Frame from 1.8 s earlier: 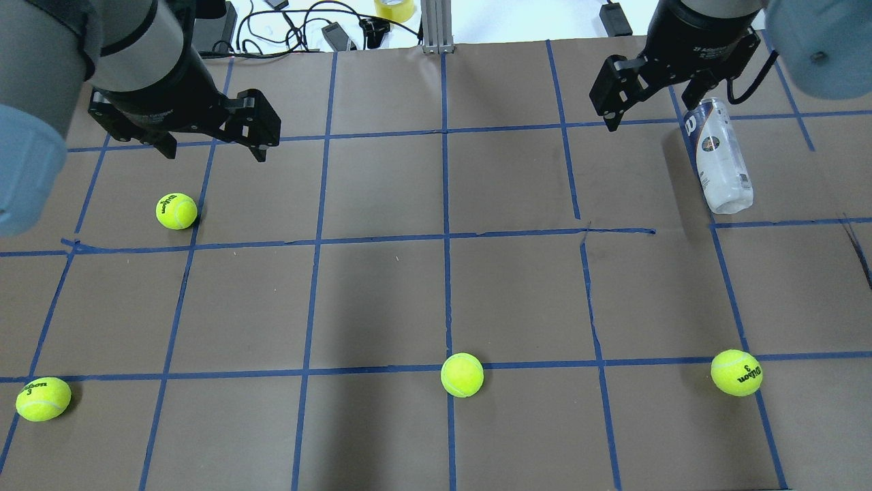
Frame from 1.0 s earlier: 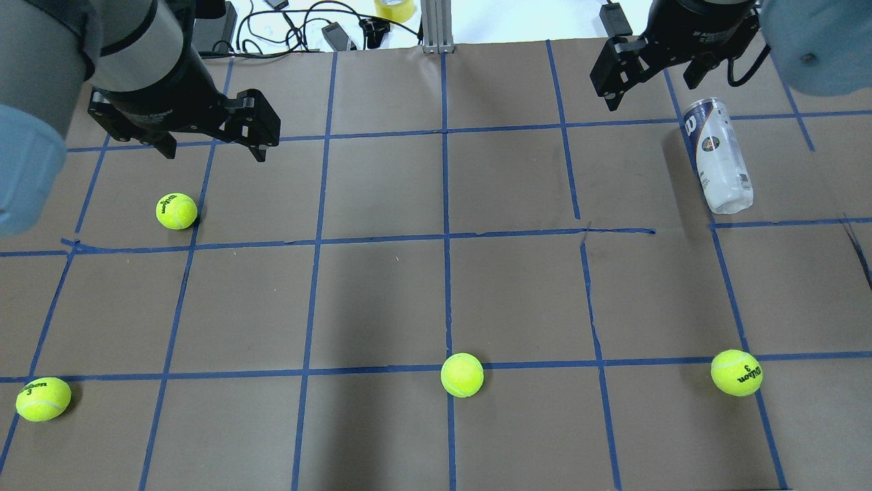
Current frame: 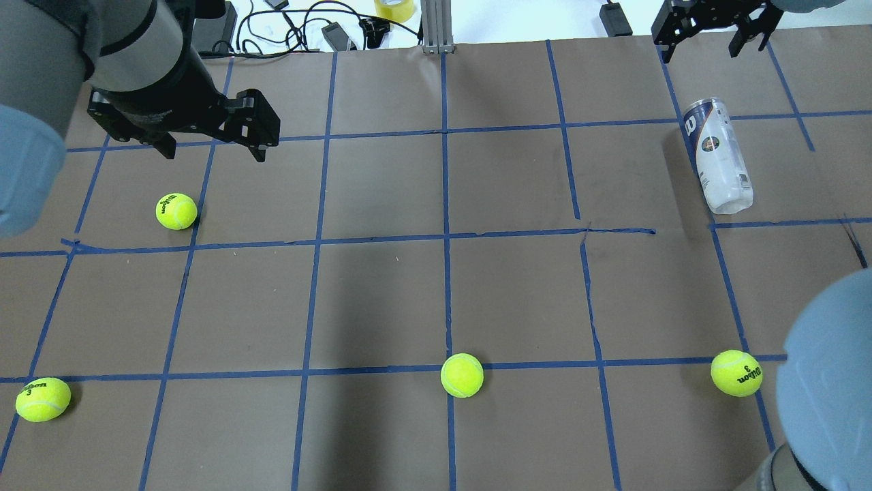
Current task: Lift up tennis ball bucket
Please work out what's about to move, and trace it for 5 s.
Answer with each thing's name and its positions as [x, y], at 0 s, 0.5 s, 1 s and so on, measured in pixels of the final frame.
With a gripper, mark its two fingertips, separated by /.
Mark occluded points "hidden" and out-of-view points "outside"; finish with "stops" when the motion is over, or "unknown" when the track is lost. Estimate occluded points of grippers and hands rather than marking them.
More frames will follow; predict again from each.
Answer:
white and blue tennis ball can: [718, 155] [718, 155] [718, 155] [719, 156] [724, 156] [729, 151] [734, 138] [696, 128] [656, 118] [582, 127] [524, 150]
robot's right gripper: [668, 58]/[730, 52] [689, 76]/[743, 71] [689, 98]/[737, 90] [684, 117]/[729, 109] [683, 134]/[727, 127] [693, 128]/[726, 122] [694, 111]/[726, 106] [649, 92]/[679, 81] [590, 99]/[615, 78] [516, 122]/[533, 92] [466, 163]/[473, 130]

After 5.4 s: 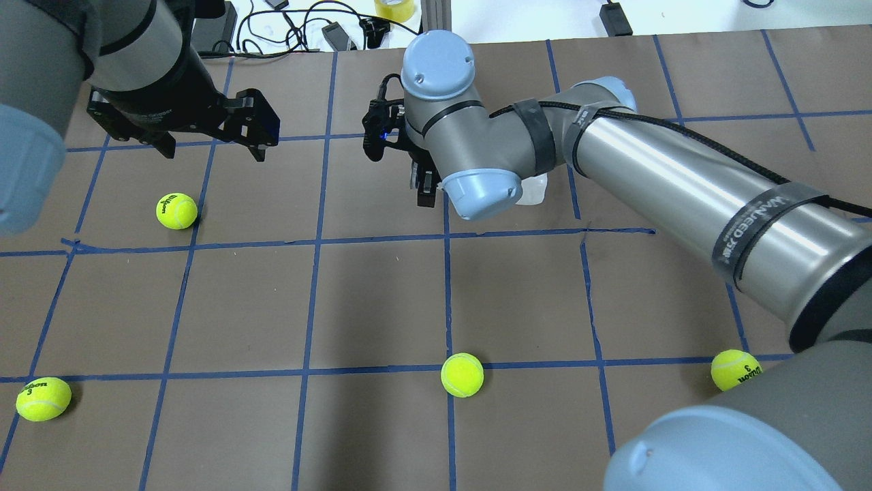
white and blue tennis ball can: [478, 170] [438, 205] [423, 217] [412, 223] stops
robot's left gripper: [177, 152]/[259, 153] [176, 152]/[258, 154] [176, 151]/[258, 153] [177, 152]/[259, 153] [177, 152]/[258, 153] [194, 150]/[266, 143] [238, 154]/[295, 145] [300, 182]/[342, 170] [327, 199]/[359, 184] [347, 223]/[375, 205] [360, 221]/[379, 206]
robot's right gripper: [428, 193]/[432, 160] [392, 220]/[395, 187] [380, 233]/[379, 201] [371, 239]/[369, 197] [380, 224]/[381, 178] [427, 180]/[434, 133] [517, 117]/[535, 67] [579, 118]/[622, 80] [598, 128]/[662, 105] [616, 135]/[697, 125] [613, 140]/[694, 132]

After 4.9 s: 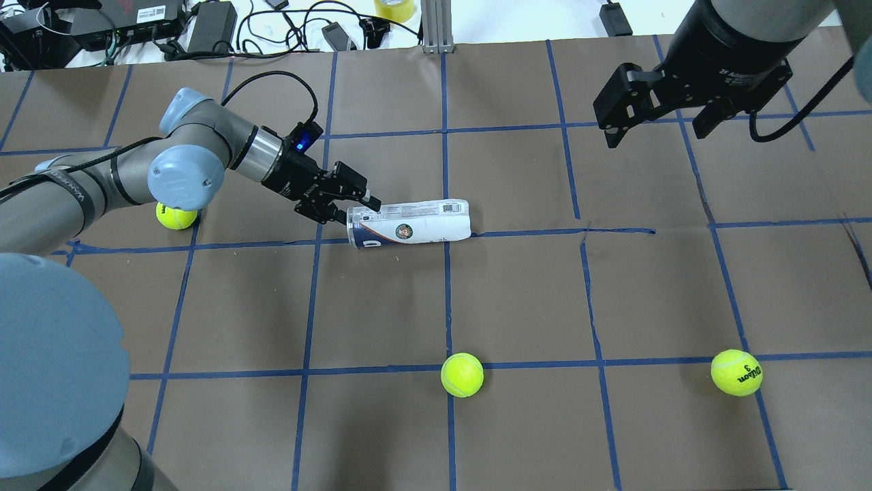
white and blue tennis ball can: [409, 224] [416, 214] [403, 190] [382, 163] [362, 143] [373, 143] [385, 158] [390, 157] [387, 154] [384, 151] [381, 147]
robot's left gripper: [354, 223]/[379, 205] [370, 204]/[375, 200] [381, 169]/[384, 166] [366, 134]/[368, 132] [349, 109]/[352, 108] [378, 122]/[381, 121] [397, 137]/[400, 137] [403, 133]/[406, 133] [403, 136]/[408, 136] [386, 128]/[428, 129] [372, 88]/[431, 87]
robot's right gripper: [612, 140]/[693, 132] [626, 138]/[709, 130] [619, 117]/[699, 111] [614, 78]/[693, 72] [612, 76]/[690, 70] [607, 78]/[685, 72] stops

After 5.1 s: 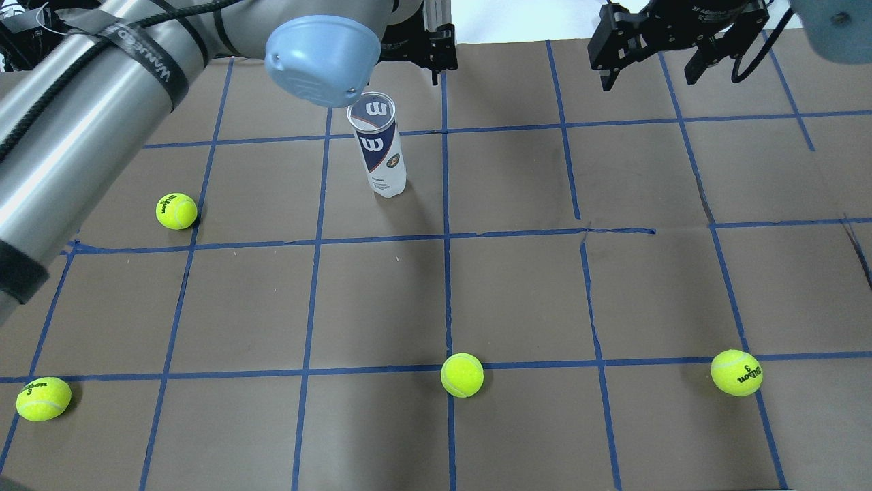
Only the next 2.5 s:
robot's left gripper: [368, 79]/[430, 78] [338, 105]/[408, 103] [288, 169]/[361, 175] [210, 141]/[284, 145] [193, 131]/[267, 132] [193, 135]/[267, 136]

